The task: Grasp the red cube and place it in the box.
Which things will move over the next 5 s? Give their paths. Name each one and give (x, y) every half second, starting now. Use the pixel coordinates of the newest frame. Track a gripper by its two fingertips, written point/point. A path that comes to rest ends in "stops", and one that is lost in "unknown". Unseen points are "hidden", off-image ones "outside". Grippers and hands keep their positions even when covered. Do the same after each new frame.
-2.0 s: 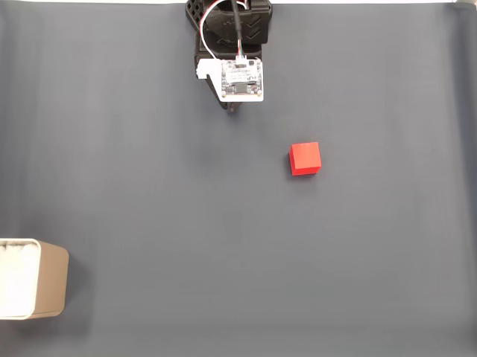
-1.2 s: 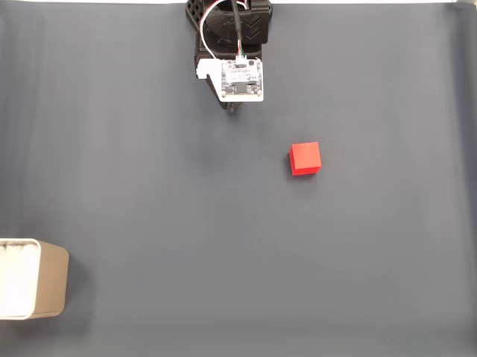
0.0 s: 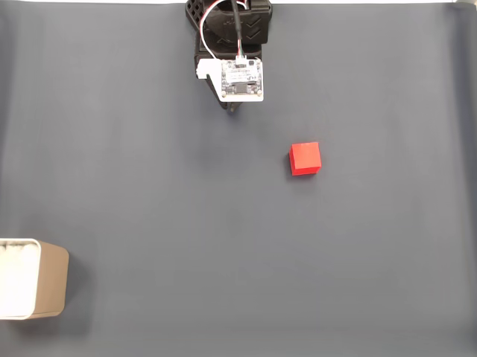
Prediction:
black gripper: (226, 109)/(233, 111) (224, 118)/(231, 120) (223, 127)/(230, 129) (230, 131)/(238, 132) (260, 119)/(273, 120) (284, 109)/(309, 106) (287, 115)/(333, 106) (286, 130)/(342, 117) (285, 146)/(350, 129) (284, 156)/(355, 138) (284, 161)/(353, 143)

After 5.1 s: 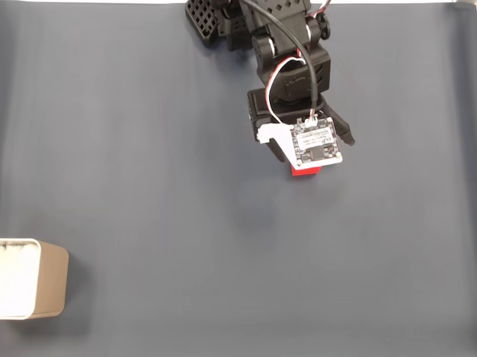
red cube: (305, 158) (305, 158) (305, 158) (305, 158) (305, 158) (307, 158) (309, 158) (309, 158) (309, 160) (276, 159) (235, 159)
black gripper: (284, 161)/(353, 144) (287, 160)/(355, 143) (286, 160)/(353, 144) (286, 160)/(352, 145) (289, 159)/(353, 144) (291, 161)/(352, 148) (294, 161)/(340, 154) (294, 161)/(326, 158) (294, 162)/(325, 159) (260, 160)/(294, 160) (218, 157)/(255, 162)

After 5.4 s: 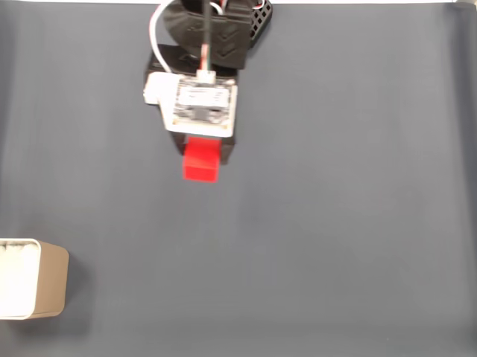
red cube: (202, 158) (148, 195) (102, 220) (62, 237) (22, 255) (9, 264) (2, 270) (0, 270) (0, 269) (11, 277) (15, 278)
black gripper: (184, 155)/(224, 164) (130, 186)/(171, 202) (85, 207)/(125, 229) (46, 222)/(83, 250) (8, 237)/(41, 270) (0, 246)/(24, 280) (0, 253)/(13, 287) (0, 253)/(7, 287) (0, 253)/(6, 287) (0, 253)/(37, 308) (0, 252)/(34, 305)

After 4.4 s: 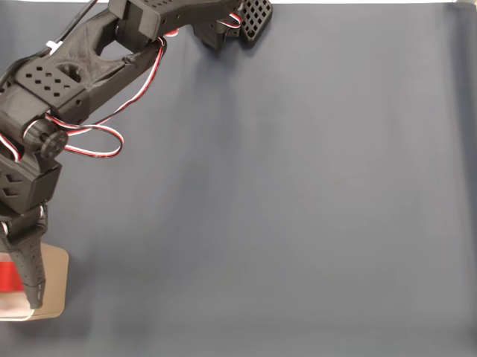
black gripper: (0, 253)/(36, 308) (0, 253)/(39, 309) (0, 250)/(11, 287) (8, 246)/(12, 262) (89, 224)/(97, 232) (193, 186)/(203, 190) (216, 150)/(226, 152) (226, 131)/(235, 133) (226, 120)/(233, 123) (227, 112)/(233, 114) (227, 109)/(234, 112)

